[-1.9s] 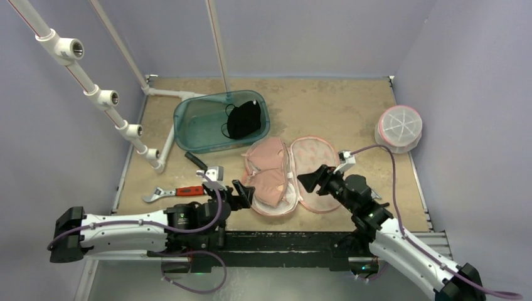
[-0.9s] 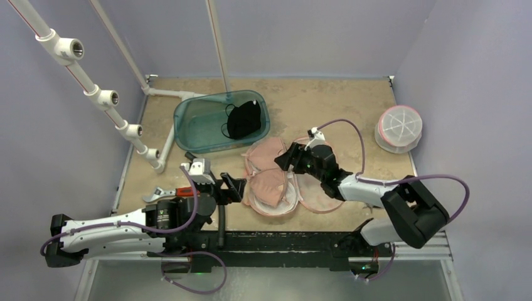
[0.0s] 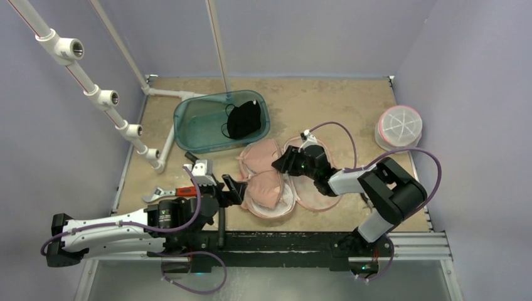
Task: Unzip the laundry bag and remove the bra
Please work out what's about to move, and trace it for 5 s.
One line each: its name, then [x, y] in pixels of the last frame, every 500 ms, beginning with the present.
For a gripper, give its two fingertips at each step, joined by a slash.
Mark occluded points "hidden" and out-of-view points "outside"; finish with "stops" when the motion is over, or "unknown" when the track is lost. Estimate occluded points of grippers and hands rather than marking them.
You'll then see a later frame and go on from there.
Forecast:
pink bra: [263, 173] [259, 175] [265, 174] [268, 177] [269, 177] [269, 177] [269, 176] [270, 168] [274, 147] [267, 120] [241, 110]
robot's left gripper: [225, 182]/[246, 182] [226, 183]/[247, 184] [226, 184]/[247, 184] [227, 184]/[248, 184] [228, 184]/[250, 185] [228, 184]/[249, 184] [229, 184]/[250, 185] [227, 183]/[248, 183] [216, 166]/[238, 165] [207, 162]/[229, 161] [202, 160]/[225, 158]
robot's right gripper: [272, 163]/[281, 164] [272, 165]/[277, 165] [275, 159]/[275, 159] [280, 167]/[282, 167] [284, 171]/[296, 170] [276, 168]/[286, 167] [276, 166]/[280, 166] [279, 159]/[279, 159] [286, 144]/[286, 144] [271, 112]/[271, 112] [243, 100]/[243, 100]

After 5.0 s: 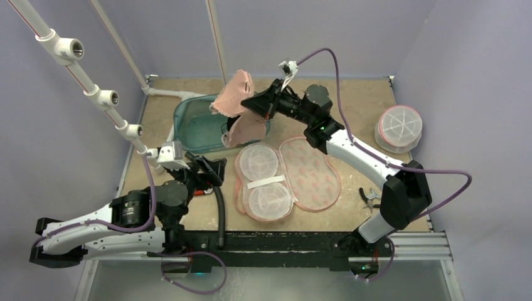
pink bra: [239, 108] [267, 139] [278, 164] [282, 179] [283, 177] [279, 149] [280, 149] [281, 152] stops
robot's left gripper: [203, 160]/[225, 159] [209, 154]/[232, 158] [249, 157]/[267, 175] [255, 156]/[271, 176] [262, 156]/[276, 182] [256, 159]/[272, 180] [269, 168]/[284, 189] [269, 162]/[284, 186] [272, 158]/[286, 185] [284, 162]/[298, 187] [292, 164]/[302, 178]
robot's right gripper: [243, 100]/[243, 100] [268, 135]/[268, 135] [289, 171]/[289, 171] [291, 185]/[291, 185] [289, 188]/[289, 188] [285, 139]/[285, 139] [286, 142]/[286, 142] [285, 151]/[285, 151] [289, 153]/[289, 153] [285, 153]/[285, 153] [284, 152]/[284, 152]

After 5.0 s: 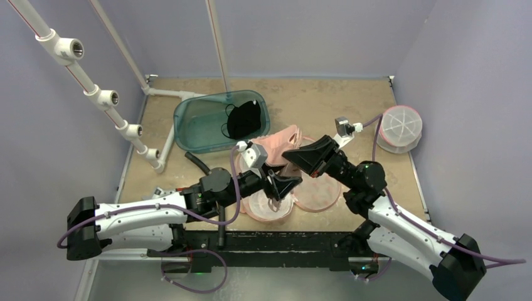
pink bra: [279, 155] [282, 179] [269, 162] [245, 114] [235, 110] [227, 110] [222, 120] [218, 127] [216, 130] stops
robot's left gripper: [292, 164]/[302, 178] [291, 165]/[292, 166] [270, 144]/[271, 144] [239, 93]/[241, 93] [228, 88]/[229, 87] [228, 84]/[229, 83] [212, 98]/[213, 98] [201, 113]/[211, 109] [203, 115]/[219, 111] [188, 119]/[210, 116] [195, 125]/[212, 123]
robot's right gripper: [284, 152]/[284, 152] [283, 156]/[284, 149] [290, 150]/[303, 141] [299, 162]/[316, 157] [296, 168]/[312, 162] [294, 170]/[309, 163] stops

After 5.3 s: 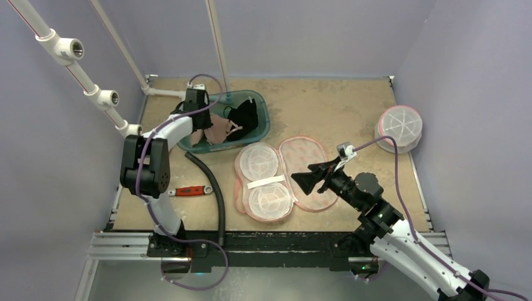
pink bra: [213, 130] [225, 113] [221, 112] [211, 122] [209, 129] [211, 129] [212, 128] [215, 120] [230, 105] [237, 103] [231, 112]
robot's left gripper: [205, 124]/[208, 124] [211, 99]/[212, 98] [218, 109]/[219, 109] [198, 120]/[199, 119] [187, 128]/[198, 121] [204, 120]/[214, 116] [190, 130]/[210, 122] [202, 127]/[204, 127] [217, 102]/[218, 101] [237, 103]/[237, 103] [221, 122]/[224, 120]

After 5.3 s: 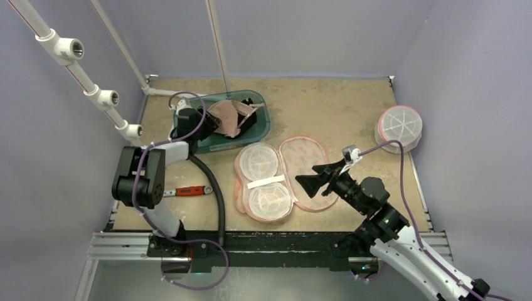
pink bra: [229, 116] [221, 120] [221, 123] [220, 123] [217, 122] [213, 116] [205, 106] [206, 116] [208, 122] [211, 123] [214, 124]
robot's left gripper: [211, 128]/[219, 120] [201, 122]/[213, 116] [210, 121]/[217, 118] [210, 113]/[214, 112] [198, 110]/[199, 110] [206, 95]/[207, 95] [193, 79]/[194, 79] [207, 103]/[208, 103] [227, 113]/[228, 112] [224, 110]/[244, 107] [222, 110]/[226, 109]

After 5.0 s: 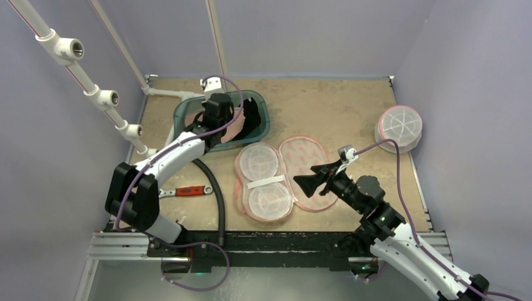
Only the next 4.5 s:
robot's left gripper: [222, 111]/[226, 110] [257, 150]/[271, 152] [252, 185]/[267, 188] [253, 188]/[265, 189] [254, 190]/[266, 191] [255, 190]/[266, 191] [256, 190]/[267, 191] [256, 190]/[268, 191] [260, 178]/[272, 180] [247, 183]/[260, 184]
robot's right gripper: [295, 176]/[310, 167] [304, 168]/[324, 170] [329, 165]/[345, 177] [321, 164]/[336, 177] [319, 169]/[335, 181] [319, 168]/[334, 177] [316, 167]/[321, 169] [325, 169]/[325, 169] [325, 156]/[325, 156] [292, 162]/[292, 162]

